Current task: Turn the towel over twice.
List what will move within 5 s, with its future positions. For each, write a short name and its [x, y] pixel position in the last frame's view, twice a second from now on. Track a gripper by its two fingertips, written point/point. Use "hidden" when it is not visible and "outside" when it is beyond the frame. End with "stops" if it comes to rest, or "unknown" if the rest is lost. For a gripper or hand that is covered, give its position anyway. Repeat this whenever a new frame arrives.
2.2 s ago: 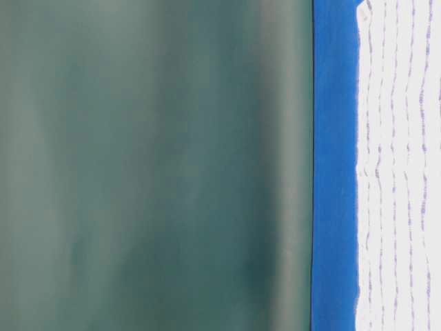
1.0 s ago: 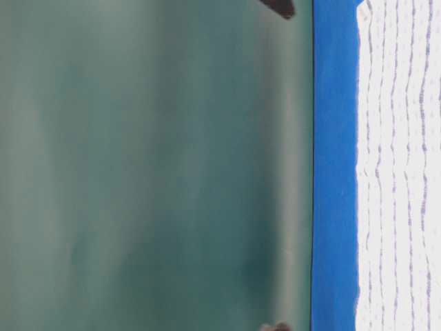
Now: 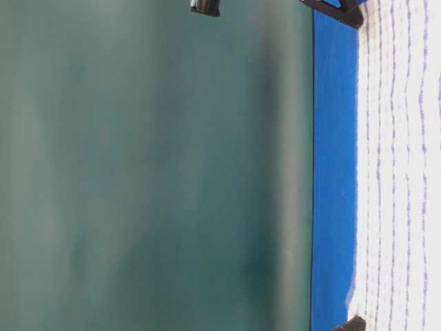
blue-striped white towel: [399, 167] [396, 169] [347, 169] [280, 166] [240, 166] [250, 161] [324, 151] [394, 164] [398, 165] stops
left gripper: [361, 320]/[361, 322] [347, 315]/[347, 317] [243, 291]/[243, 293] [182, 284]/[182, 286] [137, 292]/[137, 294] [154, 309]/[154, 311] outside outside outside outside outside
right gripper: [359, 26]/[361, 23] [348, 30]/[350, 28] [266, 36]/[268, 34] [184, 48]/[186, 46] [135, 35]/[137, 33] [138, 5]/[140, 3] outside outside outside outside outside

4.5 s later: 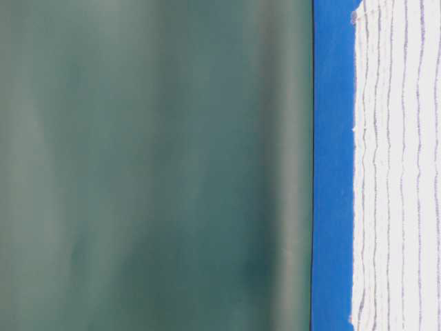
blue-striped white towel: [398, 165] [398, 165] [398, 165] [398, 165] [398, 165] [398, 165] [398, 167] [391, 170] [352, 176] [285, 178] [232, 174]
left gripper: outside outside outside outside [277, 329]/[260, 327] [341, 320]/[334, 314] [358, 317]/[355, 316] [349, 311]/[349, 313] [276, 301]/[276, 303] [189, 295]/[189, 297] [144, 295]/[144, 297]
right gripper: outside outside outside outside [283, 12]/[289, 6] [341, 22]/[346, 16] [354, 25]/[357, 21] [345, 31]/[348, 29] [285, 43]/[288, 40] [204, 46]/[207, 44] [142, 39]/[144, 37]

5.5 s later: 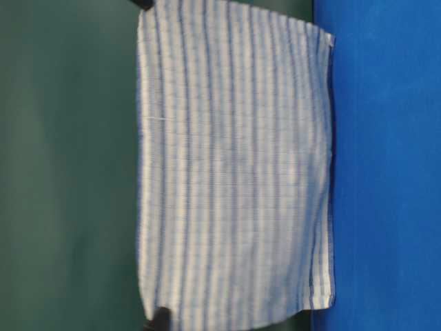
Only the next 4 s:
blue-striped white towel: [234, 165] [308, 163] [379, 167] [397, 167] [401, 167] stops

